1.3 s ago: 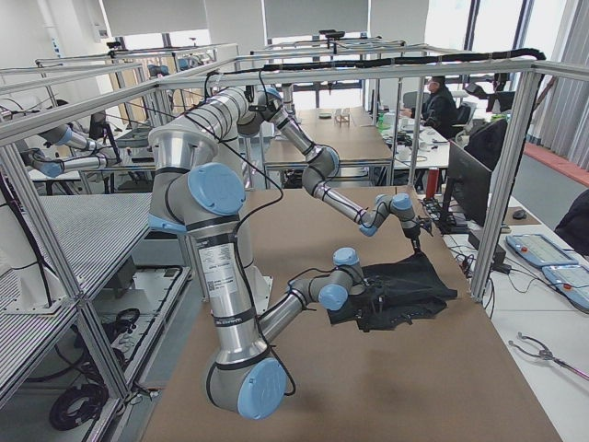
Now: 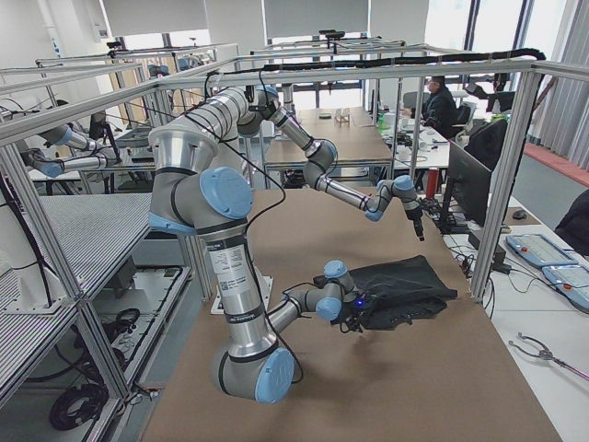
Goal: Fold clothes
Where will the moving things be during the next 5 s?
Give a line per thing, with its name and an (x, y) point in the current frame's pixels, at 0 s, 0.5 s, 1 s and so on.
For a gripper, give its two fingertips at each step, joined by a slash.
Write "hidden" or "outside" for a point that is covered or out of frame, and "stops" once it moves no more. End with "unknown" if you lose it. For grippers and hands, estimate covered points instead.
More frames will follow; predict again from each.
black shirt: (390, 292) (390, 292) (390, 292) (388, 292) (381, 295) (373, 297) stops
left gripper: (363, 332)/(360, 330) (358, 328)/(356, 326) (354, 323)/(352, 321) (349, 319)/(347, 318) (338, 318)/(335, 316) (327, 317)/(324, 315) (329, 313)/(326, 311) (345, 308)/(343, 305) (353, 310)/(351, 307) (358, 314)/(356, 312) (362, 318)/(360, 315)

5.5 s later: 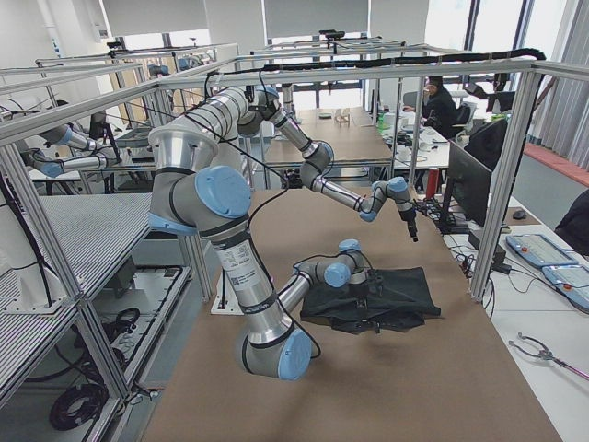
black shirt: (369, 299) (369, 299) (369, 299) (369, 299) (369, 299) (369, 299) (368, 300) (368, 300) (367, 300) (359, 302) (356, 303)
left gripper: (365, 322)/(364, 320) (348, 309)/(346, 306) (330, 296)/(329, 293) (318, 301)/(316, 298) (307, 309)/(305, 306) (306, 311)/(304, 309) (304, 313)/(302, 311) (302, 314)/(301, 313) (300, 316)/(298, 314) (291, 314)/(290, 311) (299, 311)/(298, 309)

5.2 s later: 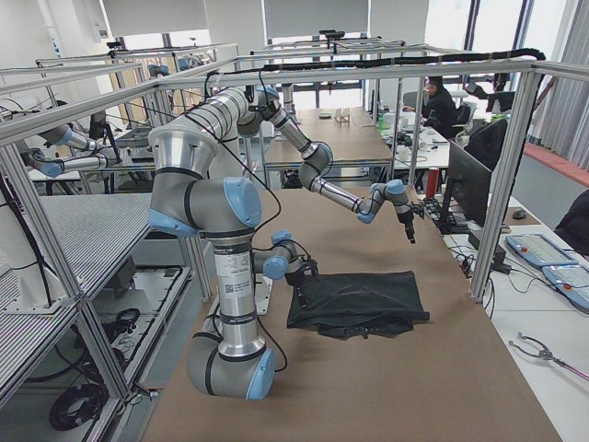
left gripper: (306, 310)/(304, 308) (318, 310)/(316, 308) (320, 311)/(318, 309) (320, 313)/(318, 310) stops

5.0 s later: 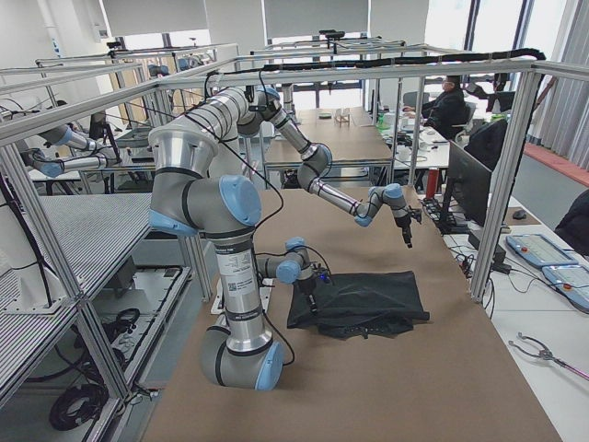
left gripper: (316, 314)/(314, 312) (312, 317)/(310, 315) (314, 318)/(312, 316) (328, 314)/(326, 312) (333, 319)/(331, 316) (338, 323)/(336, 321) (345, 325)/(344, 322) (352, 326)/(351, 323) (352, 323)/(351, 320) (351, 320)/(349, 318) (347, 320)/(345, 317)

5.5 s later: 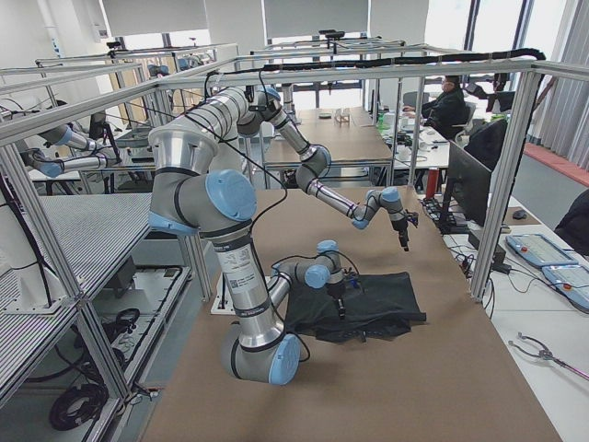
left gripper: (343, 320)/(341, 317) (341, 324)/(339, 322) (339, 326)/(337, 324) (335, 322)/(333, 319) (332, 319)/(330, 317) (330, 323)/(328, 321) (327, 328)/(326, 325) (329, 329)/(327, 327) (339, 325)/(337, 322) (346, 329)/(344, 326) (353, 335)/(351, 332)

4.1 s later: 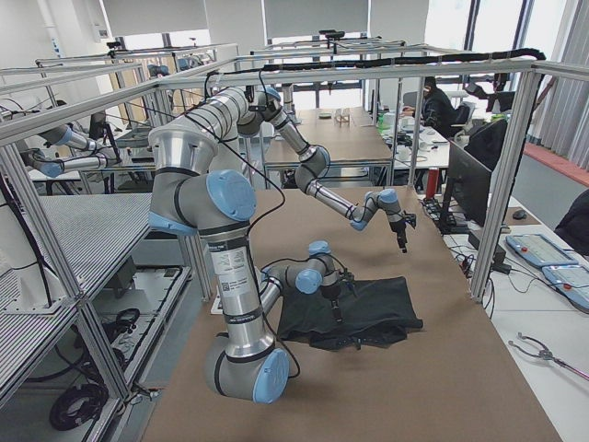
left gripper: (341, 324)/(339, 321) (347, 330)/(345, 327) (354, 336)/(352, 333) (364, 345)/(363, 342) (375, 350)/(373, 347) (385, 334)/(383, 331) (395, 325)/(393, 322) (401, 339)/(399, 337) (408, 354)/(405, 351) (410, 357)/(407, 354) (402, 336)/(400, 333)
right gripper: (405, 253)/(404, 250) (405, 253)/(404, 250) (405, 253)/(404, 250) (404, 254)/(404, 251) (403, 255)/(403, 252) (403, 255)/(403, 252) (403, 255)/(403, 252) (403, 255)/(403, 252) (403, 254)/(403, 252) (397, 256)/(396, 254) (378, 263)/(377, 260)

